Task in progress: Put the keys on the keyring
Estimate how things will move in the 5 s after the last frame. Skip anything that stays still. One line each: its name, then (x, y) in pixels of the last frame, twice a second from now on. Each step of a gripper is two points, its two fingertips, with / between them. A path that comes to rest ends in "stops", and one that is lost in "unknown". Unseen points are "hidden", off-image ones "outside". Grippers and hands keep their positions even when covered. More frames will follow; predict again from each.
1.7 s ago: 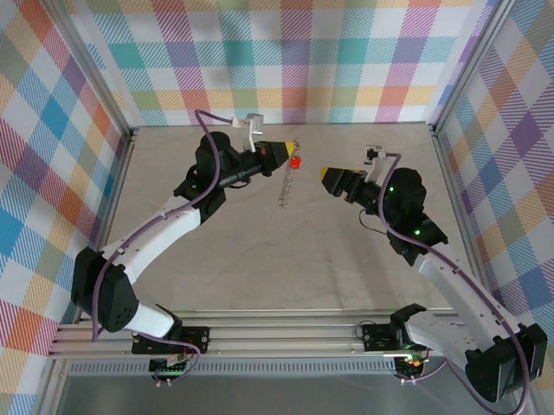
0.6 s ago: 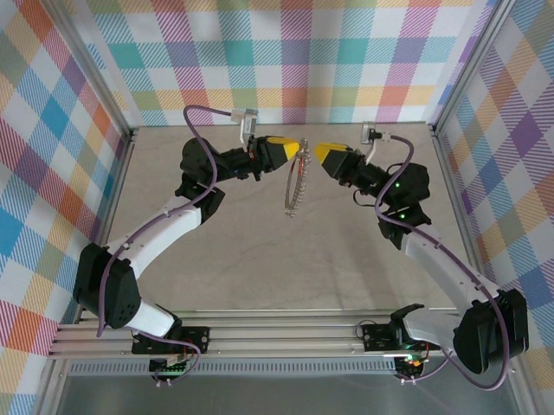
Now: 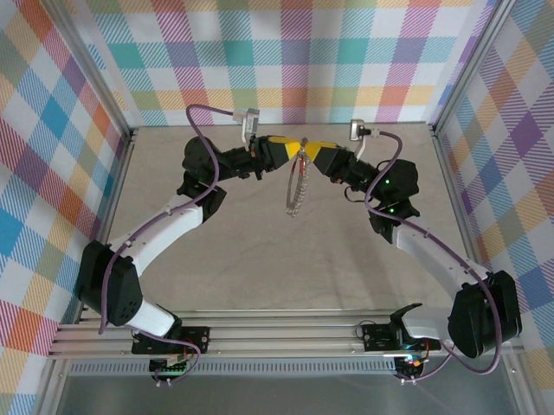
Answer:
robot's left gripper: (298, 144)/(298, 144) (298, 144)/(298, 144) (298, 143)/(298, 143) (293, 136)/(296, 140) (280, 116)/(285, 124) (291, 132)/(293, 137) (293, 141)/(294, 145) (295, 144)/(296, 147) (299, 146)/(299, 147) (302, 141)/(302, 141) (298, 135)/(298, 135)
robot's right gripper: (307, 147)/(307, 145) (303, 149)/(304, 148) (301, 150)/(301, 150) (301, 150)/(301, 150) (304, 145)/(304, 145) (300, 154)/(300, 154) (300, 154)/(300, 154) (301, 154)/(301, 154) (300, 153)/(300, 153) (309, 164)/(310, 162) (320, 159)/(324, 156)

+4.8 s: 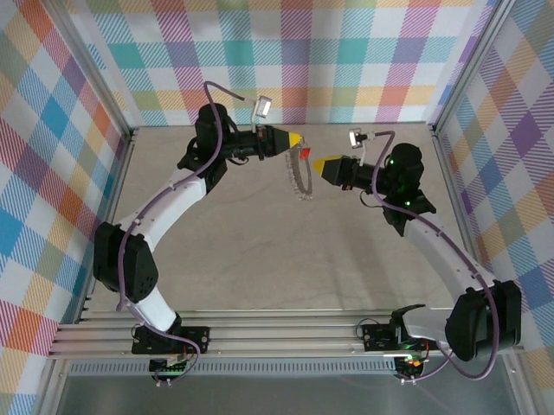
metal keyring plate with small rings: (299, 169) (299, 169) (299, 170) (299, 174) (299, 174) (298, 173) (290, 176) (295, 166) (298, 168) (301, 170) (301, 172)
key with red tag: (305, 153) (306, 154) (307, 154) (307, 156) (304, 158) (295, 163) (294, 163) (293, 153) (296, 155) (299, 157) (300, 158)
robot's right gripper: (314, 164)/(316, 162) (320, 159)/(328, 155) (304, 163)/(313, 156) (301, 162)/(306, 159) (298, 165)/(298, 165) (289, 171)/(290, 171) (295, 179)/(303, 174) (313, 157)/(321, 154) (306, 138)/(310, 135) (302, 135)/(304, 134) (302, 136)/(302, 135)

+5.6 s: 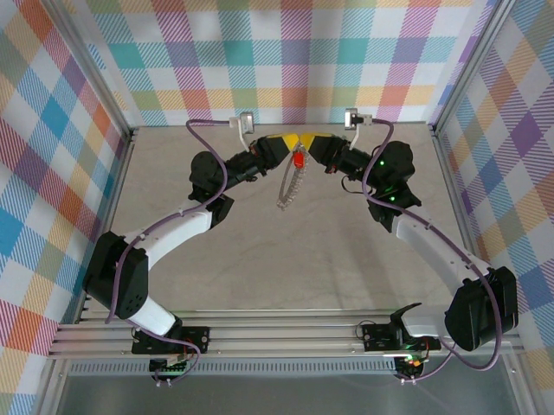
metal keyring plate with small rings: (293, 174) (304, 168) (299, 184) (299, 184) (299, 184) (298, 186) (301, 184) (301, 183) (306, 184) (302, 181) (311, 180)
key with red tag: (299, 159) (304, 159) (302, 170) (301, 171) (301, 172) (302, 173) (303, 171) (305, 170) (309, 169) stops
robot's left gripper: (297, 137)/(297, 137) (292, 133)/(297, 138) (291, 142)/(295, 149) (295, 151)/(297, 156) (298, 150)/(300, 154) (302, 155)/(303, 159) (304, 153)/(304, 155) (306, 153)/(307, 155) (309, 154)/(309, 155) stops
robot's right gripper: (302, 137)/(302, 137) (306, 138)/(306, 138) (303, 152)/(304, 152) (303, 154)/(303, 154) (303, 154)/(303, 153) (305, 154)/(305, 154) (306, 151)/(306, 151) (307, 151)/(307, 150) (309, 151)/(309, 151) stops

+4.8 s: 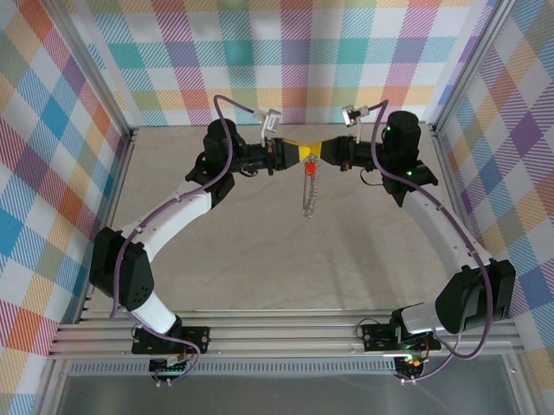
metal keyring plate with small rings: (312, 181) (311, 180) (318, 201) (313, 198) (311, 196) (310, 194) (310, 192) (313, 188) (319, 187) (323, 189) (317, 190)
key with red tag: (310, 167) (308, 168) (319, 184) (317, 184) (316, 183) (316, 182) (316, 181) stops
robot's left gripper: (311, 152)/(311, 152) (312, 152)/(312, 152) (320, 166)/(321, 166) (317, 164)/(317, 165) (317, 164)/(317, 164) (317, 164)/(317, 164) (316, 164)/(317, 164) (316, 163)/(316, 164) (315, 161)/(315, 161) stops
robot's right gripper: (310, 147)/(310, 147) (313, 145)/(318, 143) (334, 155)/(341, 153) (337, 173)/(345, 170) (334, 184)/(340, 180) (319, 188)/(325, 183) (311, 186)/(317, 181) (311, 182)/(313, 180) (315, 182)/(315, 182) (320, 181)/(320, 181) (315, 183)/(315, 183)

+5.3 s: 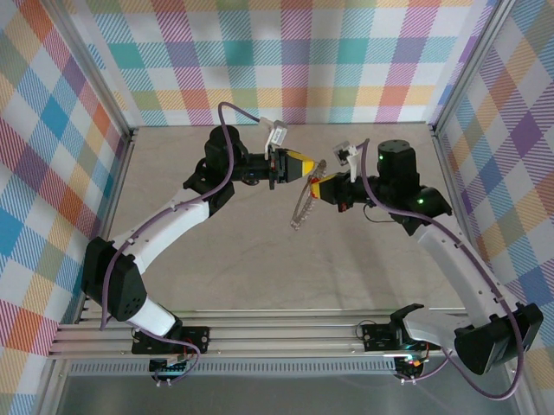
metal keyring plate with small rings: (308, 195) (318, 188) (316, 188) (316, 185) (316, 191) (315, 197) (312, 199) (307, 200) (312, 191) (313, 189) (300, 180)
key with red tag: (316, 182) (322, 181) (322, 181) (318, 180) (319, 178) (320, 175) (323, 175) (325, 176) (321, 171) (319, 173) (312, 164)
robot's left gripper: (312, 163)/(312, 163) (312, 165)/(312, 165) (312, 165)/(312, 165) (311, 166)/(311, 166) (312, 167)/(312, 167) (312, 167)/(312, 167) (313, 163)/(313, 163) (312, 167)/(312, 167) (311, 167)/(311, 167) (300, 155)/(304, 159) (264, 142)/(275, 145)
robot's right gripper: (314, 186)/(314, 186) (323, 184)/(323, 183) (319, 186)/(319, 186) (319, 182)/(319, 182) (326, 183)/(326, 183) (319, 178)/(319, 178) (321, 180)/(321, 180) (327, 178)/(327, 178) (322, 173)/(322, 173) (321, 171)/(321, 171) (311, 161)/(311, 161)

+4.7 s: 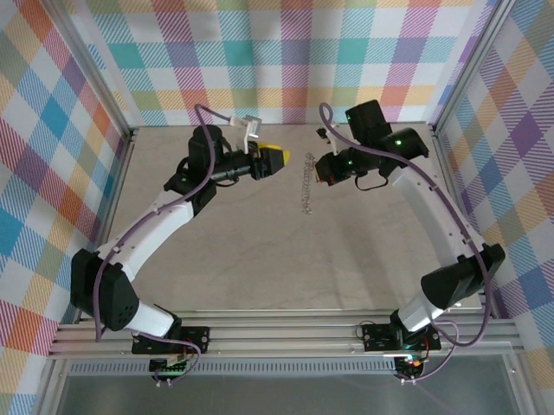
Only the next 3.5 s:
metal keyring plate with small rings: (308, 183) (296, 177) (292, 174) (292, 188) (293, 194) stops
key with red tag: (317, 174) (309, 163) (304, 178) (301, 209) (296, 221) stops
robot's left gripper: (280, 149)/(288, 153) (258, 140)/(268, 142) (254, 142)/(265, 144) (253, 150)/(263, 151) (244, 153)/(260, 154) (204, 161)/(234, 161) (168, 194)/(200, 192) (176, 210)/(205, 208)
robot's right gripper: (319, 172)/(319, 172) (306, 153)/(307, 153) (303, 182)/(303, 182) (302, 213)/(302, 213) (296, 211)/(319, 213) (335, 178)/(366, 181) (365, 191)/(396, 195) (371, 205)/(400, 206)

